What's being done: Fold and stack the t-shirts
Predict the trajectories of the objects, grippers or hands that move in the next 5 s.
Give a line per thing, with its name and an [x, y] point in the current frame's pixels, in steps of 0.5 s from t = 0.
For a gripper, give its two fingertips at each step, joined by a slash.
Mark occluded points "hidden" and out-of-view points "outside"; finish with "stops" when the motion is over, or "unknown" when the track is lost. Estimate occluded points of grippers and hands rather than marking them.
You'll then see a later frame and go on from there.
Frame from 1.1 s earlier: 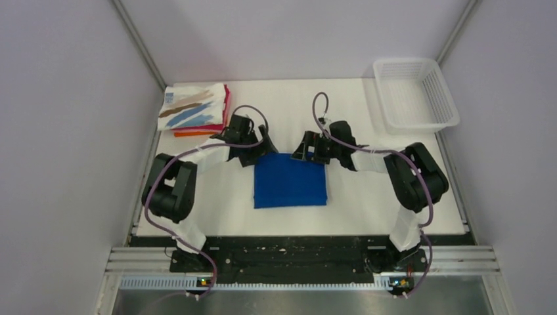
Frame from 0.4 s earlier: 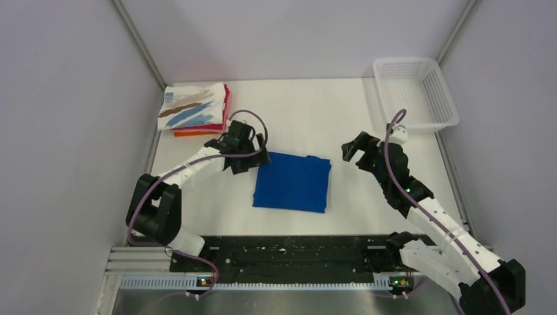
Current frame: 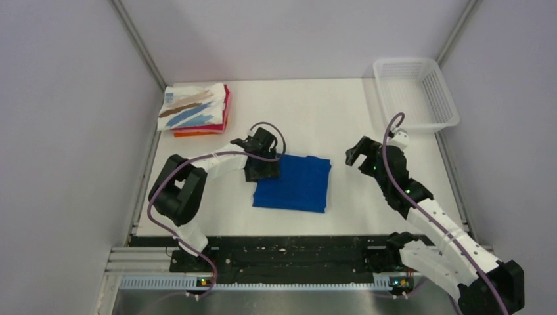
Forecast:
blue folded t-shirt: [292, 182] [290, 179] [258, 135] [221, 100] [214, 84] [207, 80] [200, 94] [194, 100] stops
robot's left gripper: [258, 180]/[276, 177] [266, 171]/[266, 171] [245, 119]/[245, 119] [214, 87]/[214, 87] [208, 66]/[209, 66] [200, 63]/[200, 63] [181, 79]/[182, 79] [159, 86]/[179, 87] [166, 88]/[190, 82] [201, 158]/[222, 147] [204, 170]/[224, 159]
robot's right gripper: [349, 150]/[371, 159] [351, 151]/[373, 159] [353, 150]/[376, 158] [356, 150]/[379, 159] [360, 149]/[383, 158] [361, 149]/[384, 159] [360, 153]/[384, 162] [359, 158]/[383, 167] [360, 157]/[384, 167] [359, 166]/[382, 176] [361, 169]/[384, 179]

